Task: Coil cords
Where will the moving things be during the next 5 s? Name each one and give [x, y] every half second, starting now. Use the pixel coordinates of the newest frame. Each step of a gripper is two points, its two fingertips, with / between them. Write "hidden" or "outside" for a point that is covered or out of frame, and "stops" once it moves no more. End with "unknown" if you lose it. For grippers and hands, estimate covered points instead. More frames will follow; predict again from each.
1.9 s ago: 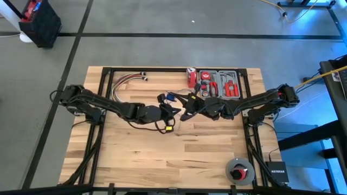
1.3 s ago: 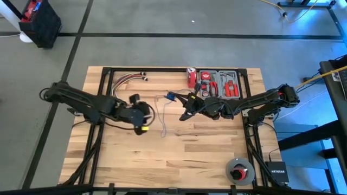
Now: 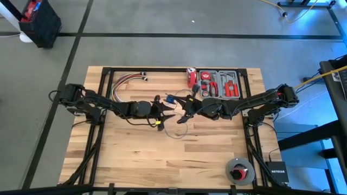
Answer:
blue cord spool: [170, 99] [170, 99] [169, 101] [169, 104] [166, 104] [164, 103] [163, 101] [162, 100] [163, 99] [168, 99] [173, 99]
thin white cord: [178, 113] [178, 113] [177, 111] [175, 109] [175, 109] [174, 110] [173, 110] [171, 109] stops
robot's left gripper: [174, 110]/[174, 115] [174, 110]/[175, 112] [170, 106]/[170, 106] [156, 100]/[156, 100] [159, 105]/[159, 105] [168, 109]/[168, 109] [169, 108]/[169, 108] [169, 108]/[170, 113] [167, 105]/[168, 111] [159, 106]/[161, 111] [167, 116]/[166, 122]
robot's right gripper: [174, 97]/[174, 97] [173, 97]/[174, 97] [173, 99]/[173, 99] [173, 103]/[173, 103] [170, 100]/[170, 100] [168, 100]/[168, 100] [167, 98]/[167, 98] [166, 99]/[166, 99] [169, 94]/[169, 94] [177, 94]/[177, 94] [178, 97]/[178, 97]

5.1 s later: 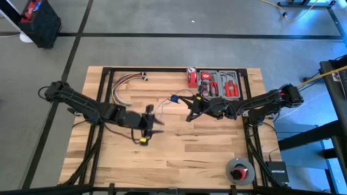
blue cord spool: [174, 99] [174, 99] [173, 103] [173, 107] [169, 102] [166, 97] [168, 101] [168, 113] [170, 118] stops
robot's left gripper: [164, 124]/[164, 130] [130, 114]/[132, 119] [160, 104]/[161, 109] [169, 109]/[169, 113] [167, 105]/[167, 105] [164, 102]/[164, 102] [164, 104]/[164, 104] [163, 115]/[163, 115] [166, 119]/[166, 119] stops
robot's right gripper: [179, 97]/[179, 97] [180, 96]/[180, 96] [177, 101]/[177, 101] [176, 104]/[176, 104] [183, 101]/[184, 97] [181, 113]/[183, 107] [172, 111]/[174, 106] [181, 112]/[183, 106] [187, 122]/[187, 115] [178, 124]/[178, 118] [175, 121]/[176, 116]

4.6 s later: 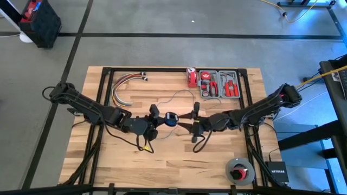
blue cord spool: [171, 119] [171, 118] [173, 114] [177, 103] [175, 92] [175, 92] [175, 97] [174, 101] [170, 99] [169, 98] [168, 97]
robot's left gripper: [166, 120]/[166, 120] [166, 121]/[166, 121] [167, 121]/[167, 121] [164, 113]/[164, 118] [177, 108]/[179, 113] [179, 104]/[182, 108] [177, 101]/[177, 101] [159, 94]/[159, 94] [162, 97]/[162, 97] [173, 102]/[173, 103] [174, 103]/[174, 103]
robot's right gripper: [177, 123]/[177, 117] [175, 121]/[175, 117] [175, 117]/[175, 117] [182, 102]/[182, 102] [181, 92]/[181, 92] [181, 91]/[181, 91] [180, 94]/[180, 94] [179, 102]/[179, 102] [175, 97]/[175, 97] [173, 96]/[173, 96] [173, 95]/[173, 95]

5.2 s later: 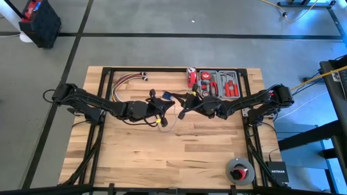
thin white cord: [173, 107] [171, 107] [168, 106] [166, 104] [166, 106] [168, 108] [168, 108] [168, 108] [165, 105] stops
robot's left gripper: [174, 104]/[175, 104] [171, 107]/[172, 111] [164, 113]/[165, 117] [135, 105]/[137, 109] [137, 109]/[138, 113] [162, 112]/[163, 116] [168, 116]/[169, 119] [171, 116]/[172, 119] [157, 106]/[157, 106] [142, 100]/[142, 100] [152, 102]/[152, 102]

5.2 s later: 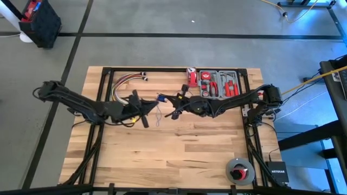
blue cord spool: [162, 98] [159, 101] [158, 101] [160, 101] [163, 101] [164, 100] [163, 92] [166, 86] [166, 90] stops
robot's left gripper: [158, 103]/[158, 103] [169, 109]/[169, 109] [169, 110]/[169, 110] [165, 110]/[165, 110] [165, 110]/[165, 110] [168, 110]/[168, 110] [168, 110]/[168, 110] [167, 109]/[169, 113] [164, 109]/[165, 113] [167, 103]/[169, 107] [170, 106]/[171, 108]
robot's right gripper: [166, 96]/[166, 96] [164, 99]/[164, 99] [162, 100]/[162, 99] [165, 101]/[165, 101] [169, 97]/[169, 97] [169, 94]/[169, 94] [169, 93]/[169, 93] [169, 88]/[169, 88] stops

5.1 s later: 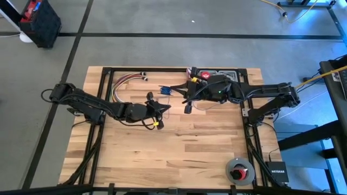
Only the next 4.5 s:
blue cord spool: [166, 90] [168, 96] [165, 99] [159, 98] [156, 94] [156, 90] [156, 91] [160, 96] [164, 101] [163, 101]
robot's left gripper: [170, 106]/[170, 107] [153, 98]/[153, 98] [155, 102]/[155, 102] [167, 108]/[167, 109] [167, 105]/[168, 106] [168, 105]/[168, 106] [167, 106]/[168, 106] [165, 93]/[165, 93] [148, 93]/[148, 93] [150, 102]/[150, 102]
robot's right gripper: [171, 87]/[171, 87] [174, 95]/[174, 95] [169, 96]/[169, 96] [163, 95]/[163, 95] [162, 90]/[162, 90] [162, 84]/[162, 84] [165, 76]/[165, 76] [165, 96]/[165, 96] [171, 102]/[171, 102] [164, 94]/[164, 94]

